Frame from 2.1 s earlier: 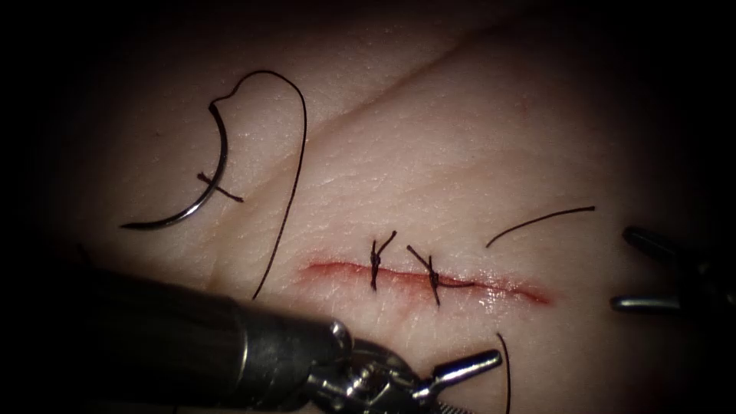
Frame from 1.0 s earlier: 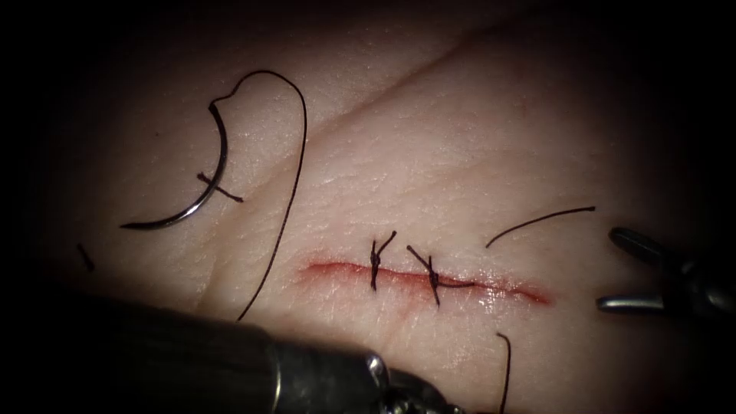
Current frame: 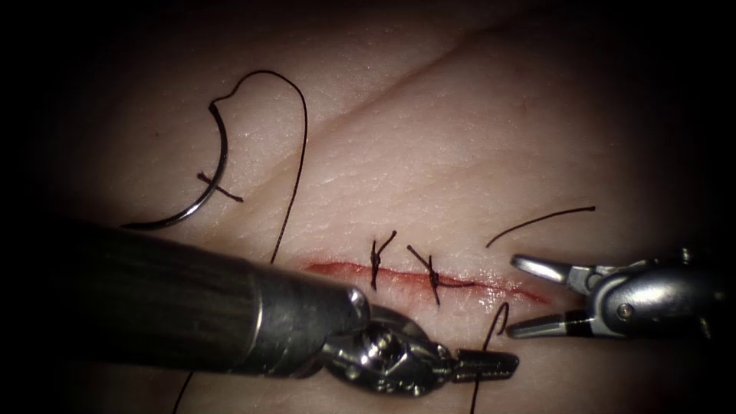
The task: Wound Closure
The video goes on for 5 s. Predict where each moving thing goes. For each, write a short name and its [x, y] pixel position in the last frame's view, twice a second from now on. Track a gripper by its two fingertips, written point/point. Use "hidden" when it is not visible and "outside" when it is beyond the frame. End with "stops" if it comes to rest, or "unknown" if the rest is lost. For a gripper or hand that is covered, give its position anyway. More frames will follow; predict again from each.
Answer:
left gripper: [516, 360]/[513, 370] [522, 359]/[519, 369] [520, 357]/[517, 367] [518, 355]/[514, 367] [517, 355]/[512, 369] [516, 354]/[511, 371] [499, 311]/[473, 393] [506, 310]/[495, 371] [525, 347]/[521, 383] [546, 391]/[543, 405] [508, 365]/[506, 378]
right gripper: [513, 261]/[508, 332] [479, 304]/[478, 338] [467, 323]/[467, 334] [462, 322]/[462, 332] [457, 319]/[457, 329] [451, 316]/[451, 327] [492, 268]/[492, 280] [499, 231]/[499, 242] [498, 223]/[498, 233] [496, 221]/[496, 231] [501, 238]/[501, 248]

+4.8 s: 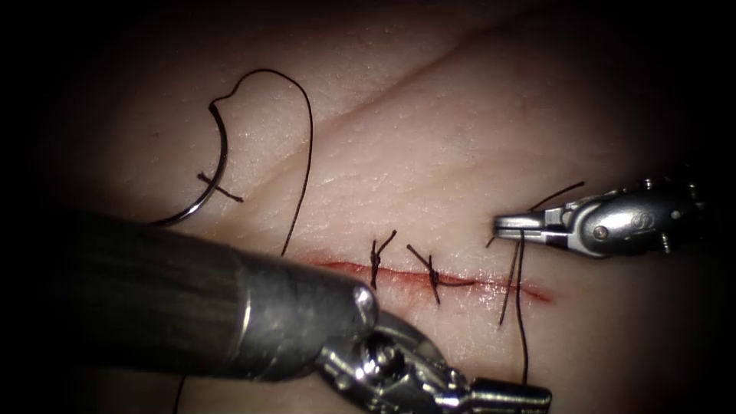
black suture thread: [362, 254] [350, 255] [348, 252] [351, 253] [353, 255] [351, 253] [357, 252] [361, 251] [362, 253] [354, 251] [340, 243]
left gripper: [550, 394]/[547, 407] [445, 320]/[444, 334] [444, 305]/[443, 320] [460, 313]/[459, 327] [476, 321]/[474, 335] [475, 302]/[474, 317] [451, 277]/[445, 386] [438, 307]/[433, 393] [425, 333]/[423, 391] [408, 346]/[407, 361] [332, 284]/[333, 298]
right gripper: [496, 222]/[496, 232] [508, 261]/[508, 271] [573, 244]/[560, 316] [520, 245]/[511, 321] [466, 246]/[462, 325] [447, 278]/[445, 294] [473, 257]/[470, 270] [494, 230]/[492, 242] [491, 225]/[489, 237] [489, 243]/[487, 254] [500, 279]/[498, 290]

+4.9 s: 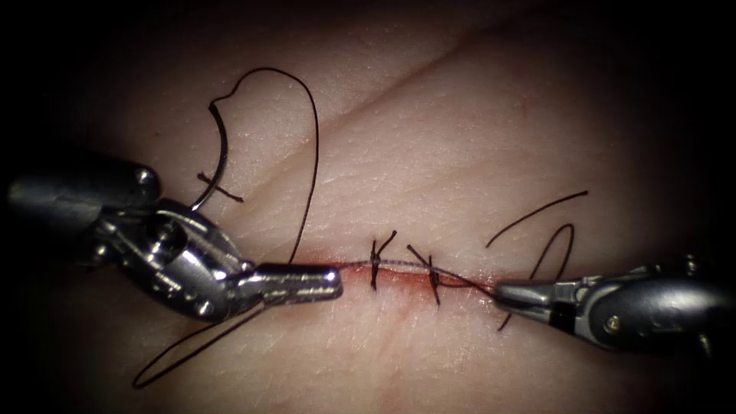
black suture thread: [342, 241] [332, 247] [323, 252] [339, 237] [366, 240] [378, 251] [386, 259] [380, 257] [383, 250] [383, 254] [385, 258]
left gripper: [339, 277]/[340, 291] [301, 310]/[302, 324] [262, 344]/[263, 358] [304, 274]/[306, 287] [396, 245]/[398, 255] [450, 298]/[451, 309] [494, 337]/[494, 349] [494, 306]/[492, 320] [475, 229]/[473, 243] [466, 258]/[464, 270] [478, 306]/[476, 318]
right gripper: [497, 289]/[495, 300] [512, 239]/[510, 251] [527, 189]/[526, 201] [404, 233]/[404, 244] [438, 261]/[438, 275] [454, 241]/[452, 252] [460, 240]/[457, 251] [432, 314]/[434, 326] [431, 359]/[434, 370] [465, 318]/[466, 330] [491, 276]/[484, 302]

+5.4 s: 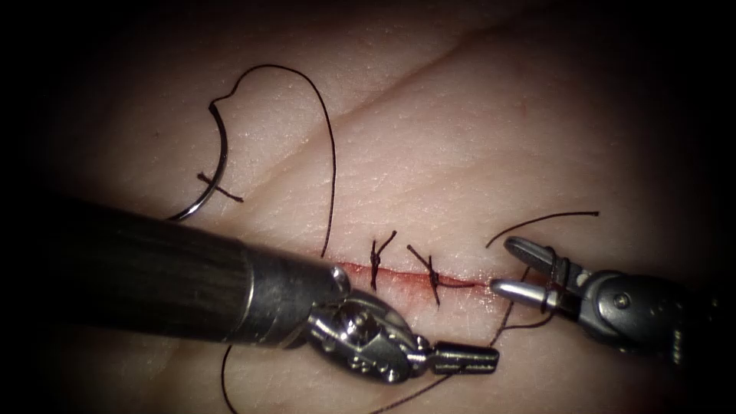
black suture thread: [389, 262] [392, 263] [393, 256] [391, 247] [388, 237] [388, 234] [389, 233] [384, 231] [376, 197] [384, 153] [390, 140]
left gripper: [498, 355]/[496, 368] [518, 355]/[516, 367] [534, 310]/[531, 324] [528, 285]/[526, 299] [522, 260]/[521, 274] [526, 256]/[524, 270] [531, 258]/[529, 271] [503, 231]/[501, 245] [460, 83]/[460, 94] outside outside
right gripper: [507, 243]/[492, 285] [515, 246]/[489, 307] [559, 231]/[532, 281] [554, 204]/[528, 251] [549, 178]/[523, 221] [549, 168]/[521, 209] [549, 162]/[520, 201] [520, 181]/[513, 189] [506, 232]/[498, 239] [494, 315]/[486, 323] [495, 352]/[485, 360]

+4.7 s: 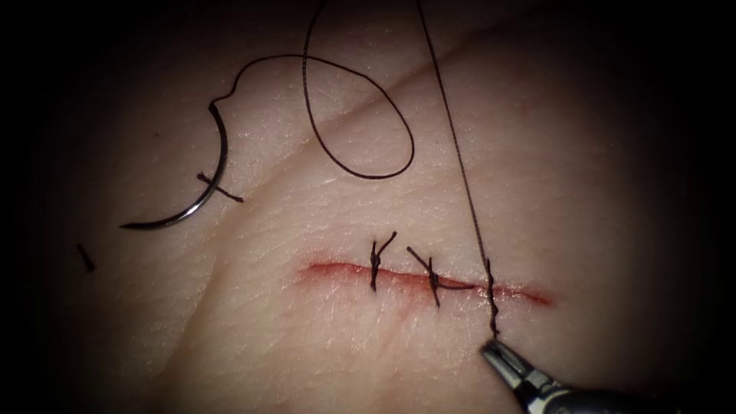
black suture thread: [388, 143] [392, 138] [394, 140] [377, 161] [360, 195] [354, 217] [355, 230] [363, 231] [369, 225] [376, 220] [379, 225]
left gripper: outside outside outside outside [443, 146]/[442, 161] [445, 208]/[444, 224] [455, 267]/[453, 282] [466, 270]/[463, 284] [462, 234]/[461, 247] [459, 198]/[458, 209] [471, 202]/[470, 214]
right gripper: [493, 342]/[484, 350] [496, 359]/[486, 367] [492, 373]/[482, 381] [523, 383]/[515, 391] [564, 331]/[537, 392] [495, 246]/[480, 284] [403, 187]/[401, 199] [371, 191]/[371, 202] [421, 216]/[423, 228] [470, 241]/[476, 253] [483, 317]/[491, 326]

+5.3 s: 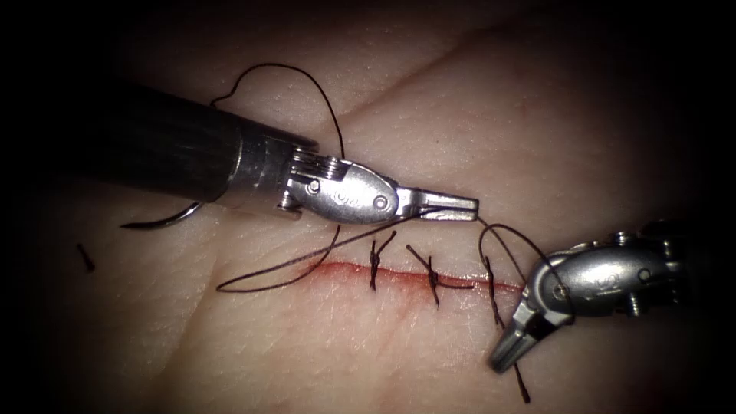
curved suture needle: [193, 184] [193, 184] [193, 184] [193, 184] [193, 184] [193, 184] [193, 184] [196, 186] [203, 193] [209, 198] [209, 198]
black suture thread: [381, 229] [381, 237] [379, 237] [378, 239] [375, 250] [366, 268] [357, 276] [355, 284] [367, 294] [376, 301] [376, 301]
left gripper: [478, 205]/[477, 216] [473, 214]/[470, 225] [467, 221]/[466, 233] [466, 233]/[464, 245] [456, 295]/[453, 308] [438, 373]/[435, 385] outside outside outside outside outside
right gripper: [491, 362]/[500, 370] [512, 383]/[561, 412] [500, 380]/[550, 411] [500, 382]/[530, 400] [509, 379]/[517, 384] [511, 355]/[518, 359] [506, 318]/[513, 323] [501, 284]/[509, 289] [497, 252]/[505, 257] [493, 225]/[500, 231] [485, 221]/[493, 227]

